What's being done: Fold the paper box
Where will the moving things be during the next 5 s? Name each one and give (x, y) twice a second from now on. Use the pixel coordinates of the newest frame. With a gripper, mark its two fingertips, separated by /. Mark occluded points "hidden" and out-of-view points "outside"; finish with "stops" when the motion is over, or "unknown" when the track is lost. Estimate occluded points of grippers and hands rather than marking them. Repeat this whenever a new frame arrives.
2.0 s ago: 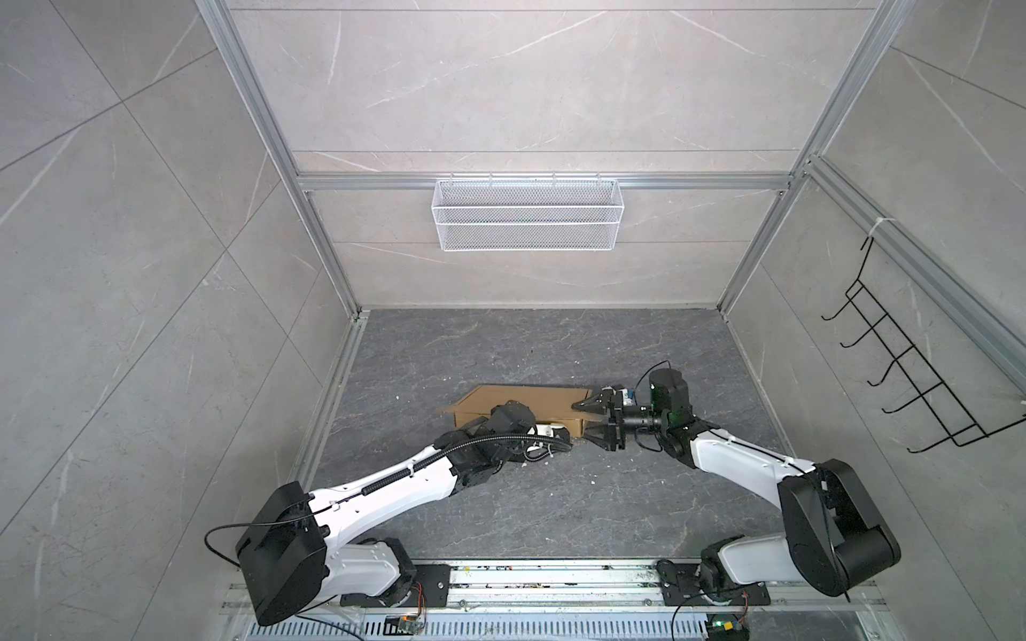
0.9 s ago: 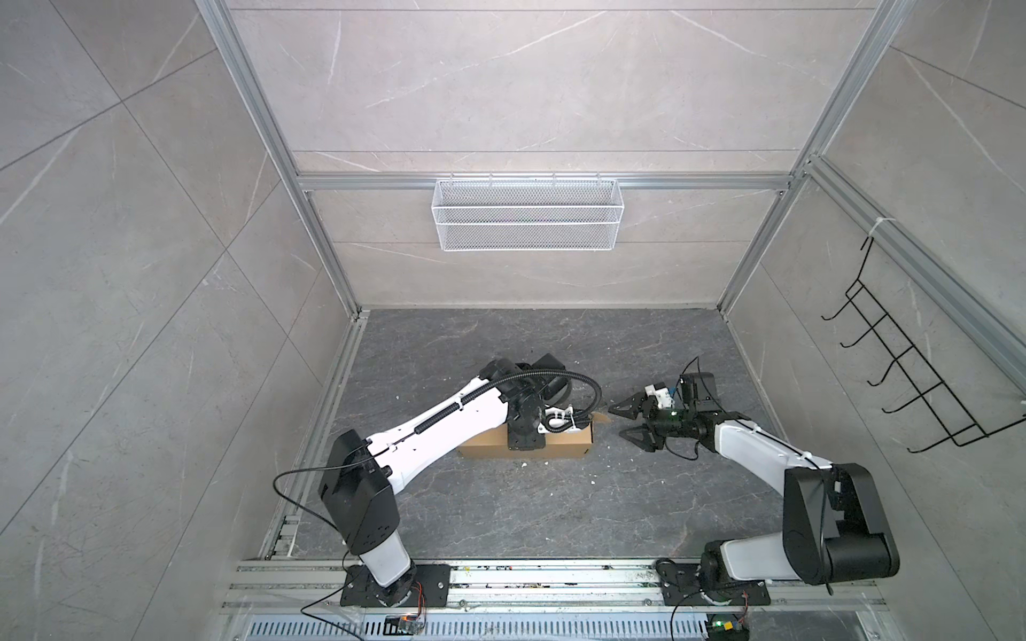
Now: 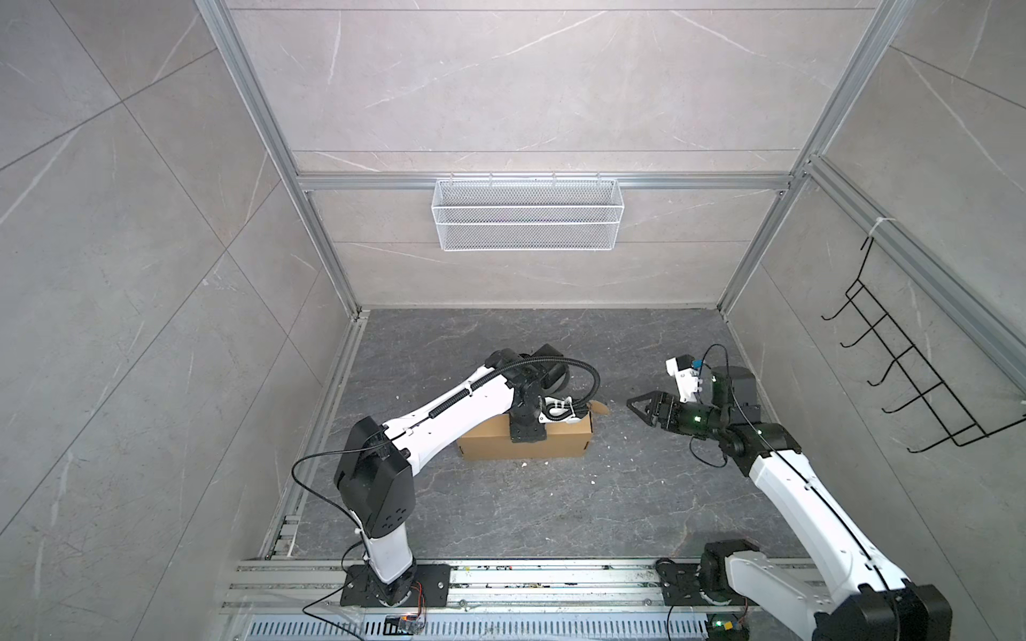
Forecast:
left gripper: (561, 409)/(561, 404) (561, 409)/(561, 404) (561, 409)/(561, 404) (561, 409)/(561, 404) (561, 409)/(561, 404) (561, 409)/(561, 404) (561, 407)/(561, 402) (561, 405)/(561, 401) (561, 404)/(561, 399) (557, 401)/(557, 396) (500, 398)/(501, 393)
right gripper: (627, 401)/(628, 405) (593, 415)/(596, 420) (590, 409)/(593, 413) stops

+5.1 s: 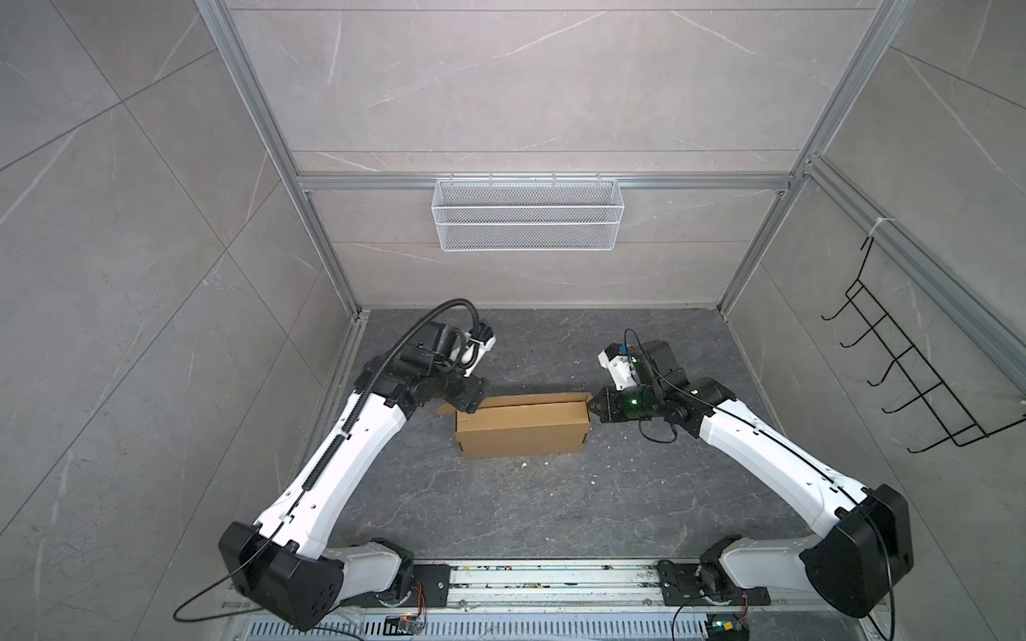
left gripper: (486, 397)/(487, 393) (464, 410)/(464, 406) (462, 411)/(462, 406) (459, 408)/(459, 403) stops

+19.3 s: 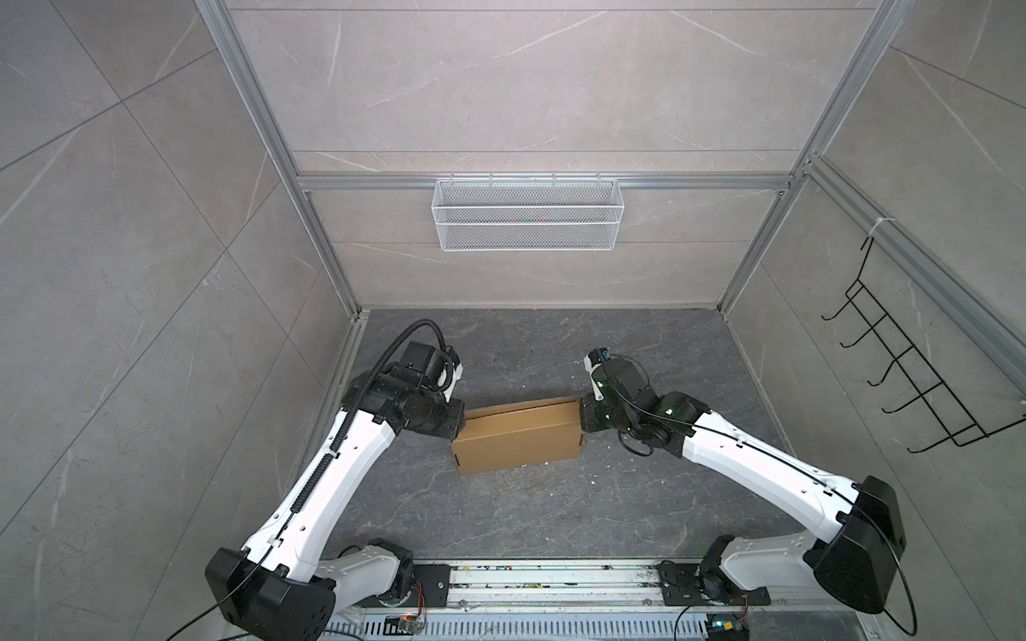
left gripper: (465, 421)/(465, 417) (457, 417)/(454, 408) (450, 413)/(443, 399) (444, 403)/(436, 388) (473, 394)/(471, 387) (526, 410)/(525, 404) (537, 410)/(536, 404) (540, 421)/(539, 415) (540, 427)/(539, 421) stops

